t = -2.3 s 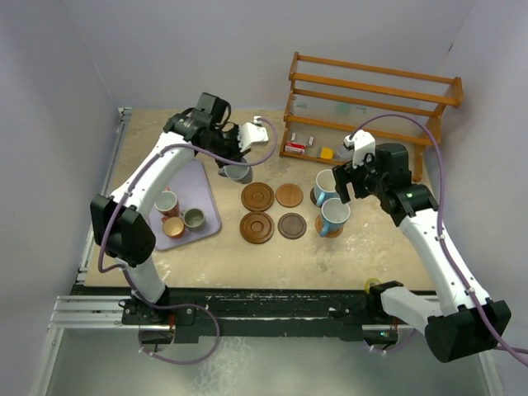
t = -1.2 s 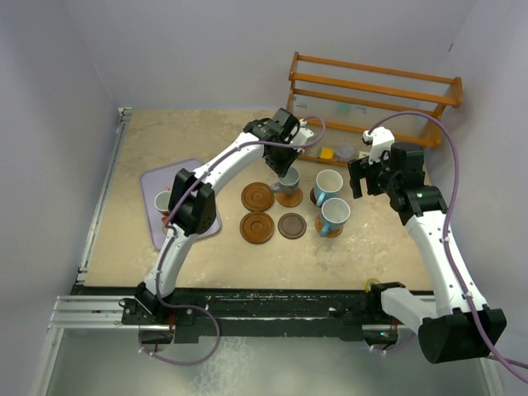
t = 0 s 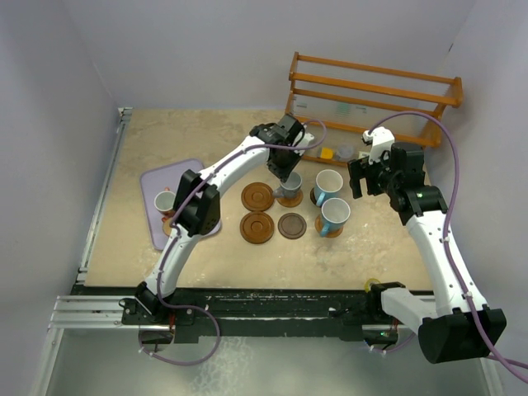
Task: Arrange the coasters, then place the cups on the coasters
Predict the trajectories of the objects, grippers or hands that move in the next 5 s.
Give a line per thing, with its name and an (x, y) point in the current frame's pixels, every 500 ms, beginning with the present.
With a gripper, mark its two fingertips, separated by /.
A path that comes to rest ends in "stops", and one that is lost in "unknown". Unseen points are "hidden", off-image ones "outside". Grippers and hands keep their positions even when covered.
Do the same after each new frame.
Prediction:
pink mug with white interior: (167, 204) (167, 204) (167, 204) (167, 204) hidden (167, 204) (167, 204) (167, 204) (167, 202) (169, 197) (171, 192)
robot's left gripper: (284, 180)/(286, 181) (284, 182)/(287, 185) (283, 181)/(287, 185) (281, 178)/(290, 185) (271, 165)/(285, 179) (215, 155)/(230, 171) (158, 163)/(171, 179) (167, 180)/(169, 196) (173, 190)/(171, 202) (176, 199)/(175, 202) (174, 191)/(174, 193)

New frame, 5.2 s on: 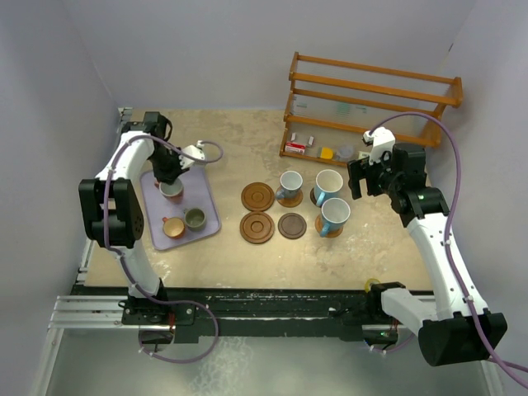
pink mug with white interior: (172, 191) (186, 177) (211, 172) (248, 188) (285, 205) (291, 214) stops
robot's left gripper: (173, 182)/(173, 184) (176, 170)/(177, 171) (207, 166)/(208, 168) (250, 178)/(252, 180) (280, 201)/(282, 202) (283, 211)/(285, 212) (282, 211)/(284, 212) (281, 214)/(283, 215) (282, 214)/(285, 215) (284, 215)/(289, 217) (281, 212)/(295, 217)
robot's right gripper: (350, 182)/(378, 172) (350, 183)/(378, 173) (350, 183)/(379, 172) (354, 182)/(384, 172) (358, 180)/(387, 171) (360, 180)/(390, 171) stops

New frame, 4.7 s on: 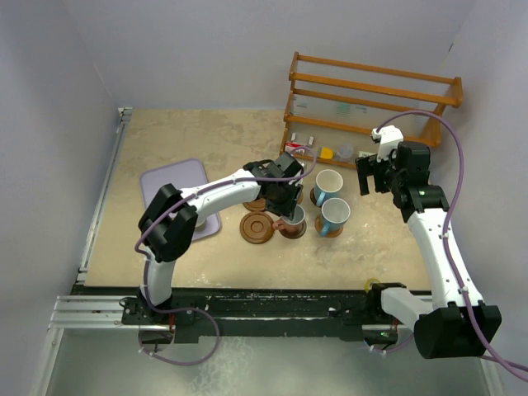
small olive-green cup: (195, 219) (195, 219) (195, 219) (195, 219) (195, 219) (195, 219) (195, 219) (197, 216) (199, 212) (201, 208) (231, 193)
robot's left gripper: (283, 215)/(292, 218) (279, 201)/(297, 210) (268, 178)/(286, 194) (229, 162)/(248, 182) (195, 173)/(213, 194) (185, 186)/(195, 205) (195, 202)/(195, 216) (199, 209)/(198, 218) (204, 215)/(203, 217) (208, 201)/(207, 203) (235, 187)/(235, 189)
robot's right gripper: (361, 179)/(392, 171) (361, 179)/(392, 171) (361, 179)/(393, 169) (355, 181)/(385, 168) (347, 183)/(374, 168) (347, 185)/(374, 169) (346, 188)/(372, 171) stops

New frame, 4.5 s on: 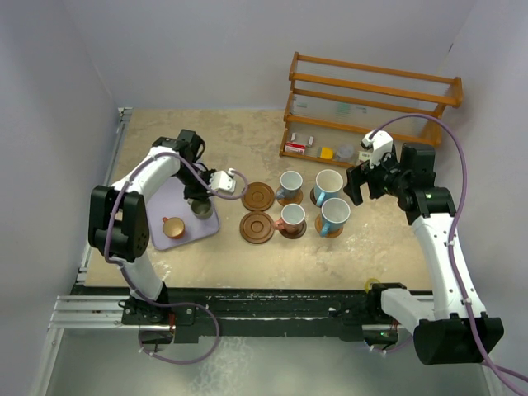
small olive-green cup: (201, 208) (231, 193) (252, 187) (256, 187) (258, 189) stops
robot's left gripper: (208, 201)/(207, 202) (236, 187)/(236, 189) (254, 178)/(255, 180) (254, 187)/(255, 188) stops

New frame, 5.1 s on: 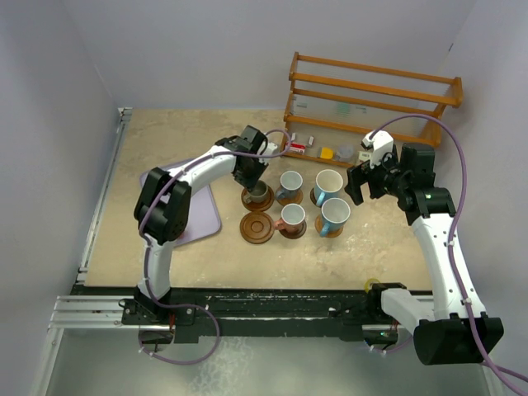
small orange cup: hidden (173, 228) (173, 228) (173, 228) (173, 228) (173, 228) (173, 228) (177, 230) (198, 226) (239, 223) (258, 220)
robot's left gripper: (250, 188)/(253, 190) (245, 176)/(252, 181) (207, 167)/(222, 181) (154, 186)/(171, 201) (175, 199)/(178, 219) (184, 212)/(176, 230) (187, 219)/(181, 229) (184, 227)/(183, 228) (195, 216)/(194, 218) (244, 213)/(244, 215) (257, 212)/(258, 214)

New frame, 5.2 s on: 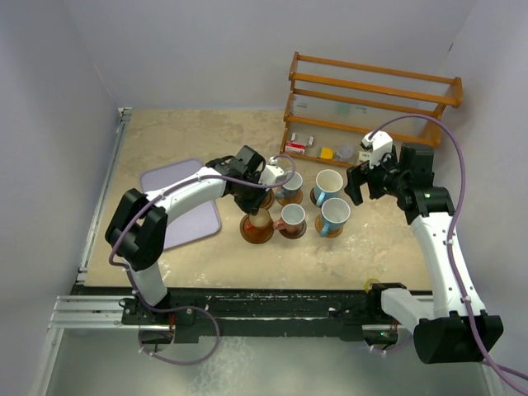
robot's left gripper: (256, 213)/(257, 214) (254, 215)/(255, 216) (254, 215)/(255, 216) (253, 217)/(254, 218) (253, 216)/(254, 217) (251, 215)/(252, 216) (249, 213)/(255, 219) (237, 184)/(247, 194) (186, 156)/(205, 164) (135, 152)/(170, 156) (118, 155)/(156, 159)
robot's right gripper: (346, 188)/(372, 173) (346, 188)/(372, 173) (346, 188)/(372, 173) (346, 188)/(372, 173) (346, 188)/(372, 173) (346, 188)/(372, 173) (346, 188)/(372, 173) (348, 189)/(374, 175) (351, 175)/(378, 159) (357, 163)/(388, 149) (359, 176)/(392, 165)

